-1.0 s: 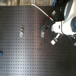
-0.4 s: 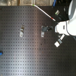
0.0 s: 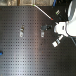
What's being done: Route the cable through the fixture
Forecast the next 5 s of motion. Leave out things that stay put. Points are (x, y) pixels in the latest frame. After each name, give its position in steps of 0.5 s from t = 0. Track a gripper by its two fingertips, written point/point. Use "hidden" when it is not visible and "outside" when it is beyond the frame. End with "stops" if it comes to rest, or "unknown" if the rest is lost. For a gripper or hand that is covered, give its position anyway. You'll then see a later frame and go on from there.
white cable with colored markers: (56, 22) (55, 22) (56, 22) (56, 22) (56, 22) (57, 22) (59, 21) (59, 20) (59, 19) (58, 18) (55, 16)
robot's right gripper: (63, 32)/(64, 32) (62, 33)/(63, 33) (62, 33)/(62, 33) (61, 32)/(61, 32) (61, 32)/(61, 32) (63, 31)/(64, 32) (66, 29)/(67, 30) (67, 29)/(68, 29) (67, 28)/(68, 28) (66, 24)/(67, 24) (61, 23)/(62, 23)

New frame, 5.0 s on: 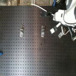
white cable with colored markers: (55, 16) (54, 17) (54, 17) (54, 17) (55, 16) (57, 15) (57, 15) (57, 14) (56, 14) (55, 14) (55, 14)
robot's right gripper: (61, 23)/(62, 23) (60, 24)/(61, 24) (60, 24)/(61, 24) (60, 23)/(61, 24) (62, 23)/(62, 23) (65, 22)/(65, 22) (63, 23)/(64, 23) (63, 22)/(64, 22) (61, 22)/(62, 22) (60, 22)/(61, 22) (60, 21)/(61, 21)

